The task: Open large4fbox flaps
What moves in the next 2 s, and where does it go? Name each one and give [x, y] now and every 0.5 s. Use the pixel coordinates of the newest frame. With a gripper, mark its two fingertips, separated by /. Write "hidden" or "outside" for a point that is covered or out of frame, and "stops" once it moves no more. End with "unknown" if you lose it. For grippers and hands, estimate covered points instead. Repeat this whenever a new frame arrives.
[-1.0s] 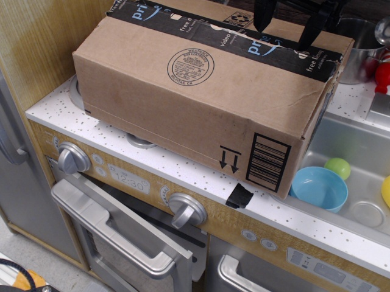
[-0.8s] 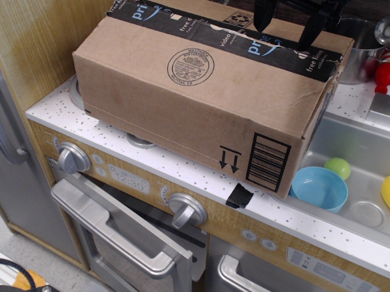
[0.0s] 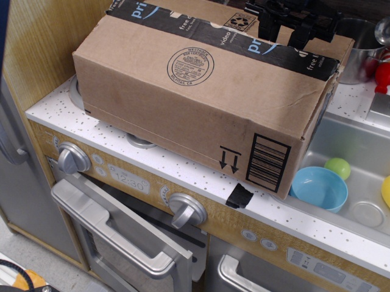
black gripper: [264, 54]/[290, 61] [250, 54]/[295, 66] [241, 57]/[297, 72] [218, 69]/[276, 85] [186, 91]/[243, 108]

